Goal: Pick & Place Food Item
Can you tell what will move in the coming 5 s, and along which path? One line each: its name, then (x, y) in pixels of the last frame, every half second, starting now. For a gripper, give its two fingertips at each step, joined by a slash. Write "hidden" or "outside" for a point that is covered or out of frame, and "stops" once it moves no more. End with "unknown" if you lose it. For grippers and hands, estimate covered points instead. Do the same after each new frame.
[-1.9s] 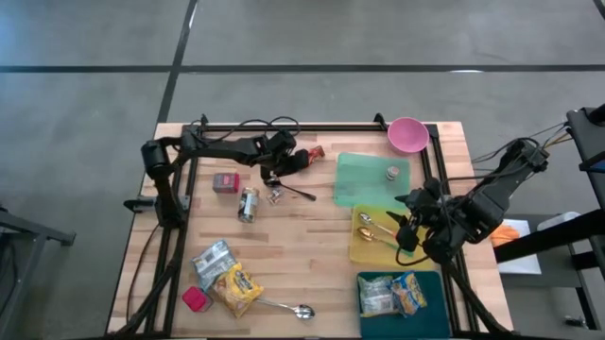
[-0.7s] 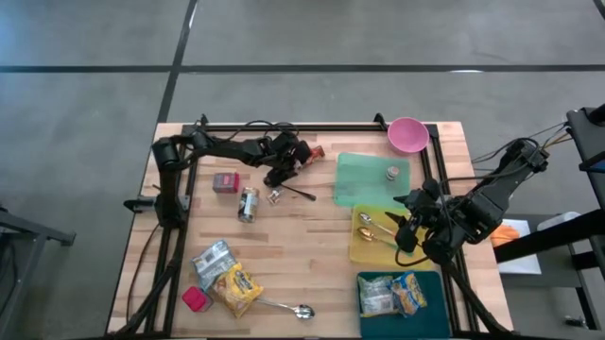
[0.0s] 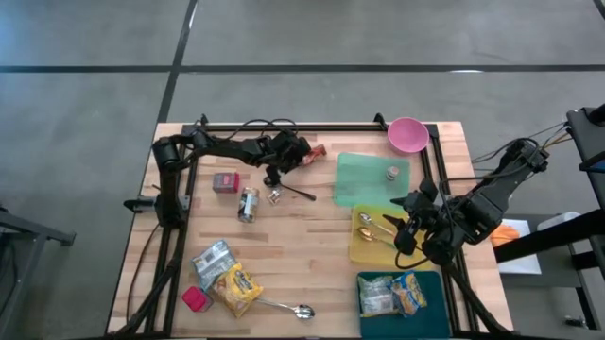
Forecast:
red snack packet: (313, 155) (321, 158) (311, 160) (327, 173) (320, 191) (315, 210) (312, 210) (315, 212) (310, 209) (316, 212) (327, 204)
robot's left gripper: (299, 165)/(303, 162) (310, 162)/(310, 162) (316, 154)/(316, 154) (314, 172)/(314, 172) (309, 190)/(309, 190) (308, 211)/(308, 211) (308, 213)/(308, 213) (308, 213)/(308, 213) (308, 212)/(308, 212) (311, 209)/(311, 209) (314, 194)/(316, 194)
robot's right gripper: (384, 216)/(390, 202) (383, 217)/(389, 203) (379, 204)/(387, 191) (370, 209)/(373, 194) (353, 196)/(352, 184) (339, 199)/(335, 187) (323, 205)/(318, 194) (317, 210)/(311, 199) (316, 206)/(314, 203) (316, 201)/(316, 201) (327, 194)/(327, 194)

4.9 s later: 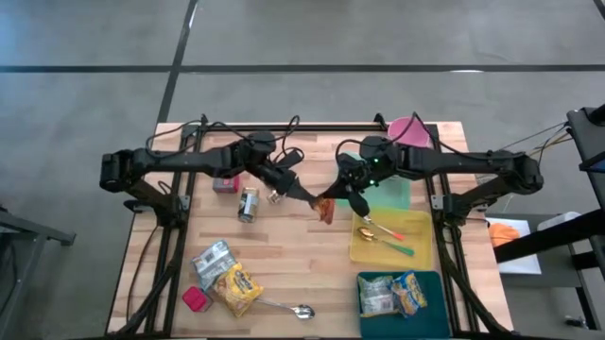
red snack packet: (323, 209) (343, 186) (362, 162) (354, 161) (351, 165) (348, 165) (350, 163) (349, 159) (346, 164) stops
robot's left gripper: (313, 200)/(315, 200) (307, 175)/(310, 174) (303, 170)/(306, 171) (302, 171)/(305, 172) (302, 177)/(305, 179) stops
robot's right gripper: (324, 197)/(324, 197) (344, 184)/(344, 184) (363, 162)/(363, 162) (356, 161)/(356, 161) (352, 161)/(352, 161) (352, 161)/(352, 161) (354, 161)/(354, 161) (349, 155)/(349, 155) (345, 160)/(345, 160) (345, 160)/(345, 160) (340, 167)/(340, 166)

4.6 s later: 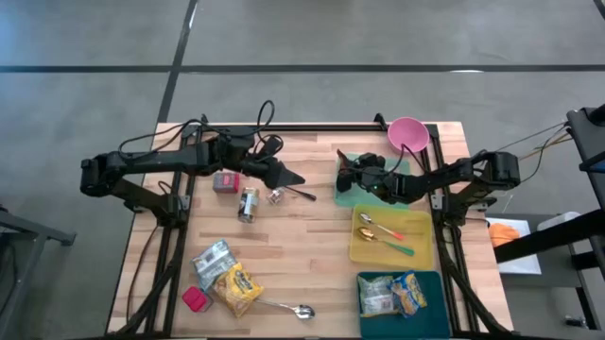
robot's left gripper: (303, 180)/(305, 182) (303, 180)/(305, 182) (303, 181)/(305, 183) (302, 182)/(305, 184) (289, 187)/(293, 190) (264, 186)/(270, 191) (238, 212)/(243, 220) (229, 236)/(227, 248) (227, 241)/(220, 250) (232, 247)/(224, 255) (232, 250)/(225, 259)
robot's right gripper: (344, 161)/(344, 161) (338, 169)/(339, 168) (334, 172)/(342, 166) (341, 168)/(350, 162) (339, 168)/(346, 157) (325, 180)/(328, 167) (317, 187)/(319, 174) (323, 205)/(321, 192) (332, 215)/(329, 202) (334, 219)/(331, 206) (333, 219)/(331, 206)

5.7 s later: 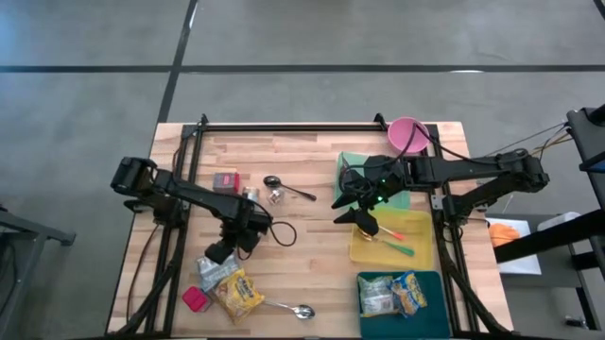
robot's left gripper: (233, 248)/(226, 256) (229, 256)/(226, 259) (231, 255)/(229, 257) (228, 256)/(228, 256) (234, 254)/(233, 254) (238, 250)/(229, 259) (237, 257)/(224, 265) (234, 260)/(222, 268) (228, 266)/(225, 268) (225, 265)/(225, 265) (231, 261)/(231, 261)
robot's right gripper: (334, 222)/(332, 210) (335, 226)/(333, 213) (335, 226)/(333, 213) (335, 226)/(333, 213) (335, 226)/(333, 213) (336, 228)/(333, 215) (337, 231)/(334, 218) (335, 232)/(333, 219) stops

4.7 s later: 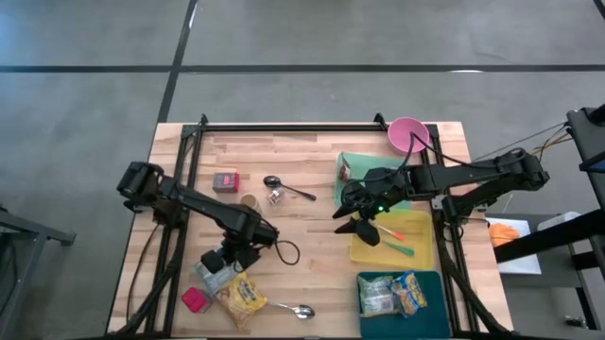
silver-blue snack bag: (218, 272) (225, 264) (255, 246) (286, 228) (300, 221) (302, 222) (302, 226) (302, 226) (302, 226) (298, 215) (324, 228)
robot's left gripper: (228, 264)/(228, 265) (234, 252)/(234, 252) (276, 229)/(276, 229) (290, 209)/(290, 209) (291, 211)/(291, 211) (296, 214)/(296, 214) (296, 216)/(296, 216) (296, 216)/(296, 216) (296, 215)/(296, 215) (296, 211)/(297, 219) (297, 204)/(299, 222)
robot's right gripper: (335, 232)/(333, 219) (331, 234)/(329, 221) (326, 225)/(325, 212) (317, 225)/(320, 215) (304, 206)/(308, 199) (295, 205)/(299, 198) (296, 204)/(301, 197) (292, 206)/(295, 200) (294, 206)/(294, 206) (298, 205)/(298, 205) (304, 210)/(304, 210)

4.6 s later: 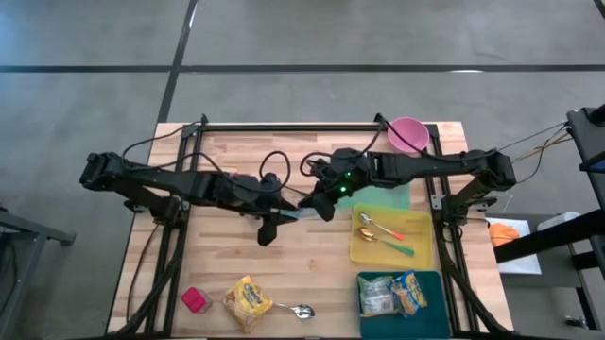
silver-blue snack bag: (297, 213) (330, 231) (364, 249) (392, 267) (401, 287) (409, 307) (417, 318) stops
robot's left gripper: (297, 209)/(298, 220) (297, 204)/(298, 222) (290, 202)/(291, 220) (291, 198)/(292, 216) (290, 199)/(292, 217) (287, 204)/(288, 221) (286, 203)/(287, 220) (286, 202)/(287, 219) (284, 203)/(285, 220) (275, 206)/(277, 221) (253, 200)/(256, 216)
robot's right gripper: (300, 206)/(300, 206) (307, 211)/(307, 211) (346, 225)/(346, 225) (392, 267)/(392, 267) (414, 297)/(414, 297) (417, 321)/(417, 321) (414, 313)/(414, 313) (411, 302)/(411, 302) (411, 311)/(414, 303) (414, 319)/(417, 309) (410, 311)/(411, 303)

